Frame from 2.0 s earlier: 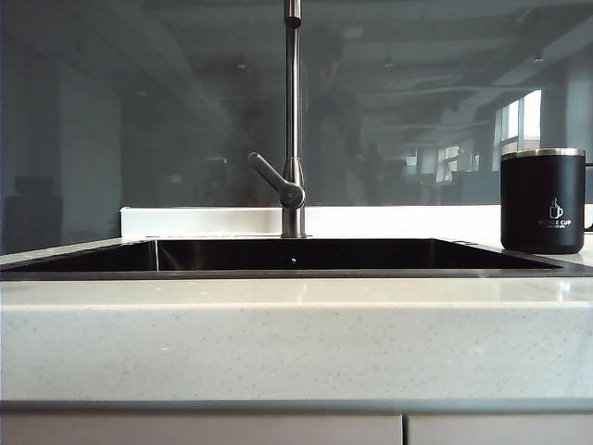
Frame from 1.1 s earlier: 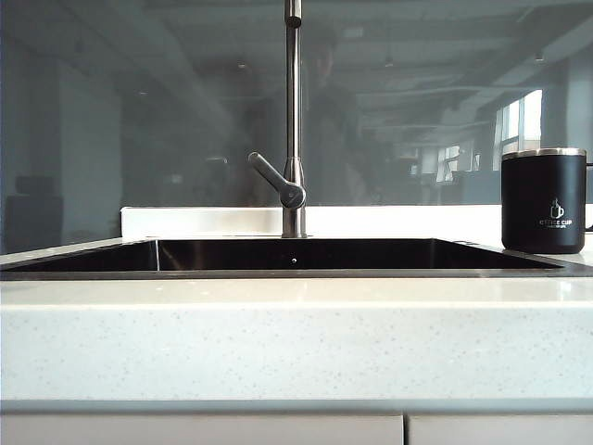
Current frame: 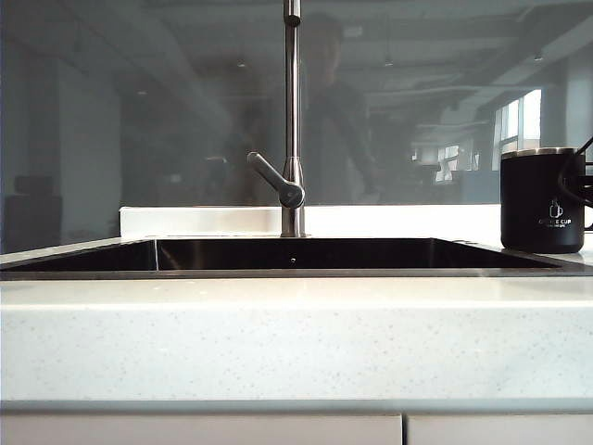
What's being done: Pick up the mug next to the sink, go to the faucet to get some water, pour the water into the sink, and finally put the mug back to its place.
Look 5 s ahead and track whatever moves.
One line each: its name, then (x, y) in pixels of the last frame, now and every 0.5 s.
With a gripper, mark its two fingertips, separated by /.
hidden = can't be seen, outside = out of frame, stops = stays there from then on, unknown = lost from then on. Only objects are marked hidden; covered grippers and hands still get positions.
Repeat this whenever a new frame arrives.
black mug with steel rim: (545, 201) (504, 177) (378, 109) (293, 71) (292, 60) stops
robot's left gripper: outside outside outside (24, 127)/(29, 126) (157, 174)/(184, 156) (229, 160)/(240, 134) (252, 164)/(264, 136) (267, 162)/(275, 137) (266, 156)/(268, 133) (267, 151)/(270, 132) (260, 155)/(271, 142)
robot's right gripper: (589, 193)/outside outside (417, 123)/(420, 125) (335, 85)/(338, 86) (335, 75)/(337, 76) stops

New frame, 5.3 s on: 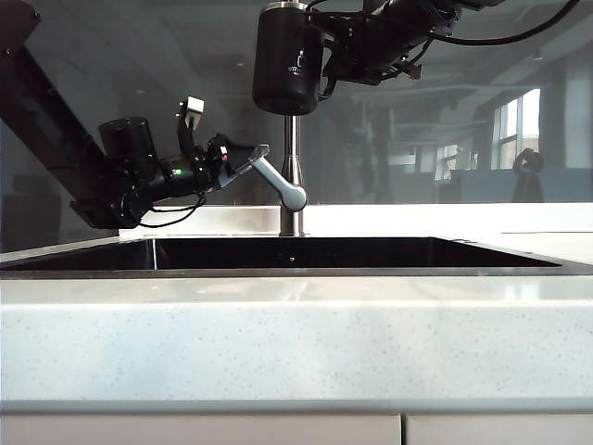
black mug with steel rim: (289, 58) (289, 59) (289, 61) (289, 63) (289, 64) (292, 66) (313, 75) (333, 85) (373, 98) (401, 73) (408, 58)
robot's left gripper: (256, 159)/(268, 147) (244, 162)/(258, 151) (246, 167)/(258, 152) (255, 169)/(267, 155) (252, 171)/(269, 159) (241, 168)/(262, 157) (240, 165)/(260, 153) (231, 142)/(248, 126) (230, 141)/(246, 124) stops
robot's right gripper: (330, 74)/(333, 75) (330, 74)/(333, 76) (330, 75)/(333, 76) (330, 76)/(333, 77) (330, 77)/(333, 79) (330, 78)/(333, 79) (331, 80)/(334, 81) (359, 72)/(362, 73) (395, 63)/(397, 61) (398, 28)/(399, 25) (386, 14)/(386, 11)

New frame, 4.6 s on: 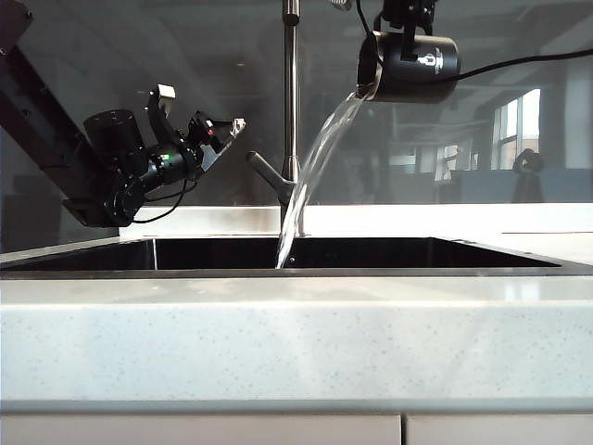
black mug with steel rim: (408, 67) (408, 55) (409, 48) (410, 39) (391, 30) (491, 82) (527, 123) (550, 154) (553, 190) (554, 197) (554, 197)
robot's left gripper: (230, 140)/(245, 120) (230, 139)/(244, 119) (230, 139)/(244, 119) (230, 139)/(244, 119) (231, 141)/(245, 121) (231, 144)/(246, 124) (235, 172)/(250, 148) (237, 203)/(253, 176) (237, 208)/(253, 181) stops
robot's right gripper: (396, 23)/(396, 19) (387, 12)/(386, 8) (388, 3)/outside outside outside (546, 72)/(550, 72) outside outside outside outside outside

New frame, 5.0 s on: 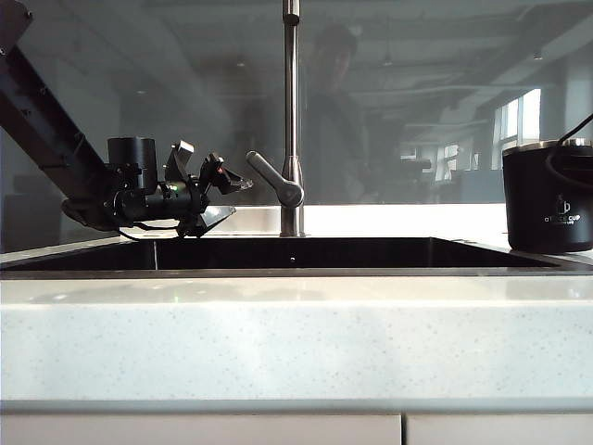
black mug with steel rim: (554, 197) (561, 197) (558, 197) (558, 198) (561, 199) (570, 200) stops

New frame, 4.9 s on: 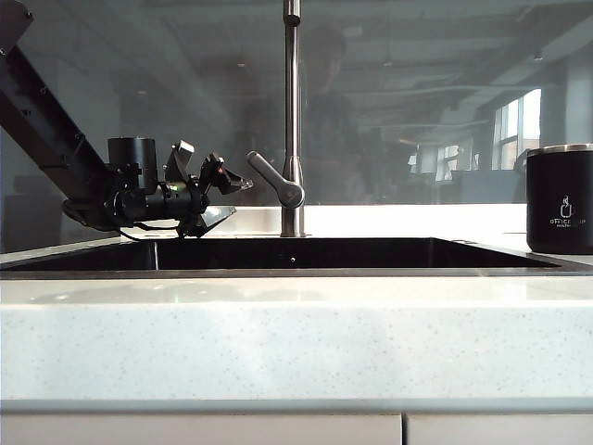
robot's left gripper: (237, 209)/(254, 182) (237, 209)/(253, 182) (237, 209)/(253, 182) (237, 209)/(253, 182) (237, 209)/(254, 182) (237, 209)/(254, 182) (237, 209)/(254, 182) (237, 209)/(254, 182) (235, 187)/(252, 161) (213, 137)/(236, 113) (143, 23)/(183, 8)

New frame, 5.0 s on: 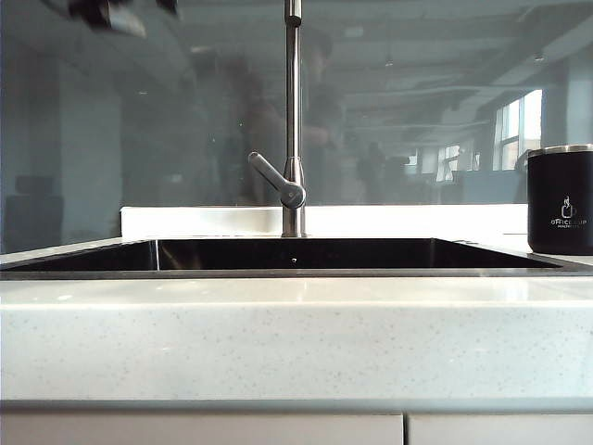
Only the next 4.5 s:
robot's left gripper: (142, 20)/(182, 5) outside outside outside outside outside outside stops

